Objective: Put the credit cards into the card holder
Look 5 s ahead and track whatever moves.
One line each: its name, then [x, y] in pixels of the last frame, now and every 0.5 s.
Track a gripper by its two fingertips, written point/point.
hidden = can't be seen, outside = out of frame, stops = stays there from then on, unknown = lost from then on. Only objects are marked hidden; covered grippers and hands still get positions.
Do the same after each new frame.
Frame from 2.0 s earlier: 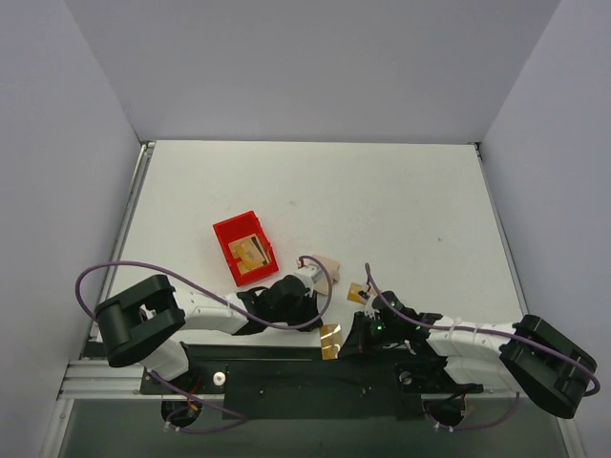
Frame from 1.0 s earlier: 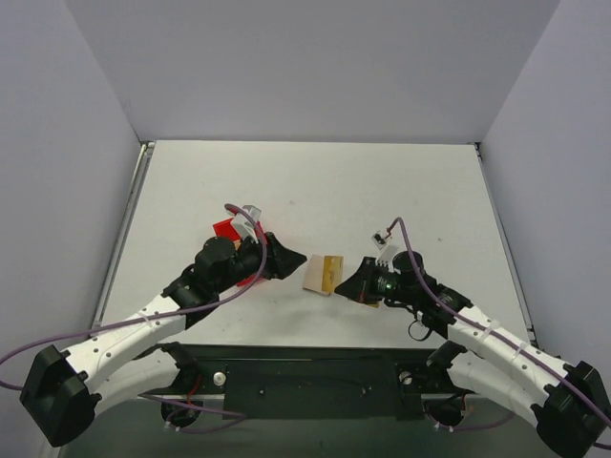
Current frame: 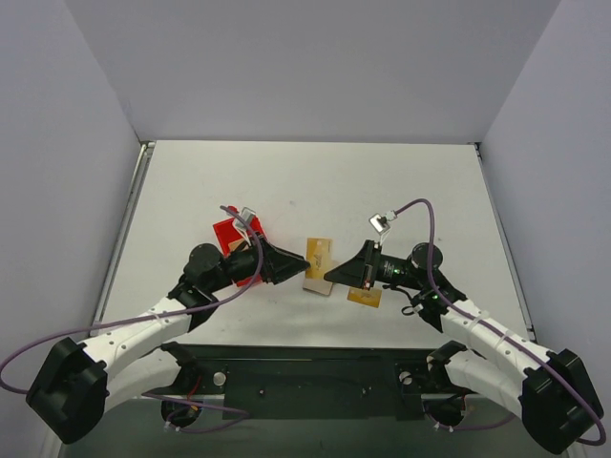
gold credit card: [318, 259] [318, 260] [317, 261] [319, 264] [324, 268] [325, 269] [324, 266] [329, 265] [338, 267] [345, 268] [343, 269]
robot's left gripper: [303, 257]/[309, 262] [309, 259]/[311, 261] [312, 262]/[312, 262] [313, 265]/[313, 265] [317, 268]/[317, 268] [318, 269]/[318, 269] [318, 265]/[318, 265] [318, 264]/[318, 264] [299, 253]/[308, 253] [268, 236]/[276, 234] [263, 242]/[273, 240]
robot's right gripper: [325, 275]/[325, 275] [324, 277]/[324, 277] [324, 278]/[324, 278] [329, 272]/[333, 269] [329, 264]/[332, 262] [327, 263]/[329, 262] [326, 264]/[328, 262] [326, 263]/[327, 263] [341, 253]/[342, 253] [348, 267]/[349, 267] [326, 267]/[328, 267]

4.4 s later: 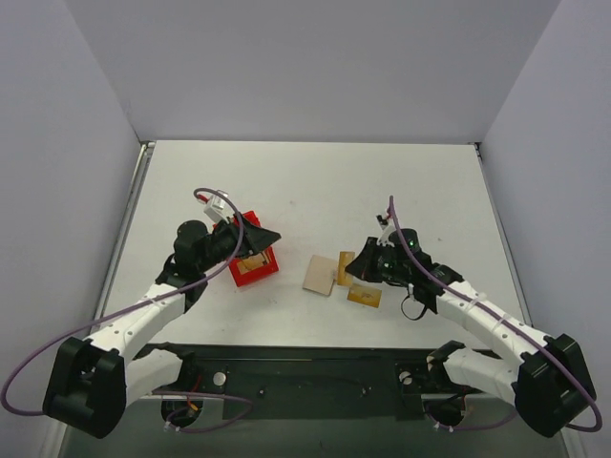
gold credit card: [346, 268] [344, 269] [342, 270] [349, 273] [351, 278] [347, 279] [343, 278] [340, 277] [338, 277] [335, 276] [329, 275]
robot's left gripper: [271, 237]/[280, 234] [265, 240]/[273, 239] [253, 242]/[274, 239] [231, 242]/[255, 232] [257, 242]/[272, 240] [295, 267]/[295, 268] [296, 272]/[296, 272] [302, 279]/[302, 279] [307, 281]/[307, 281] [316, 282]/[316, 282] [321, 287]/[321, 287]
robot's right gripper: [346, 268]/[347, 268] [331, 269]/[333, 269] [339, 270]/[341, 270] [349, 271]/[351, 271] [348, 277]/[349, 278] [343, 278]/[345, 278] [344, 278]/[345, 278] [340, 276]/[341, 276] [338, 277]/[339, 277] [335, 273]/[336, 273] [329, 277]/[330, 278]

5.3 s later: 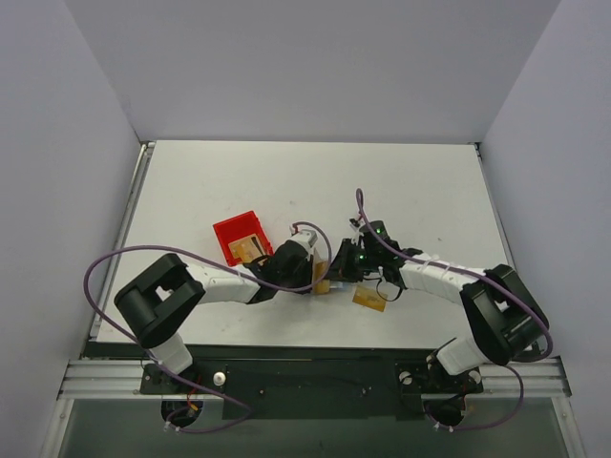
gold credit card: [323, 277] [320, 282] [320, 282] [320, 282] [323, 277] [336, 269] [349, 270] [349, 274] [345, 273] [339, 273] [334, 271]
robot's left gripper: [314, 285]/[314, 285] [285, 292]/[285, 292] [295, 269]/[295, 269] [304, 279]/[304, 279] [311, 277]/[311, 277] [314, 276]/[314, 276] stops
robot's right gripper: [322, 277]/[323, 277] [320, 282]/[321, 283] [320, 282]/[321, 282] [320, 282]/[321, 283] [321, 281]/[322, 281] [336, 269]/[337, 270] [349, 269]/[350, 269] [349, 273]/[350, 274] [346, 274]/[347, 274] [341, 273]/[342, 273] [335, 272]/[336, 272]

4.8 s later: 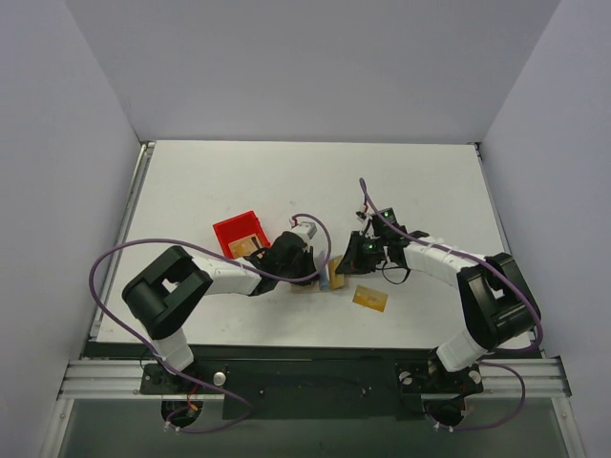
gold credit card: [336, 273] [331, 268] [332, 267] [332, 267] [332, 266] [330, 264] [327, 263] [318, 263] [317, 266] [319, 268] [321, 270]
robot's left gripper: [318, 276]/[318, 276] [319, 276]/[319, 276] [320, 276]/[320, 276] [320, 276]/[320, 276] [320, 275]/[320, 275] [318, 273]/[318, 273] [318, 261]/[318, 261] [308, 258]/[308, 258] [307, 262]/[307, 262] [299, 268]/[299, 268] [292, 267]/[292, 267]
robot's right gripper: [336, 271]/[337, 272] [331, 267]/[332, 268] [329, 267]/[330, 267] [330, 266]/[331, 266] [329, 265]/[330, 266] [327, 262]/[329, 262] [326, 262]/[327, 263] [318, 262]/[319, 262] [318, 266]/[319, 267] stops

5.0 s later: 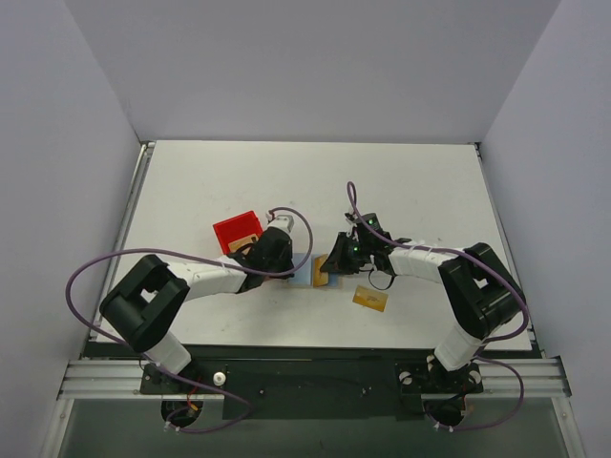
robot's left gripper: [292, 267]/[292, 267] [289, 268]/[289, 268] [291, 271]/[291, 271] [290, 262]/[290, 262] [310, 267]/[310, 267] [308, 270]/[308, 270] [302, 269]/[302, 269] stops

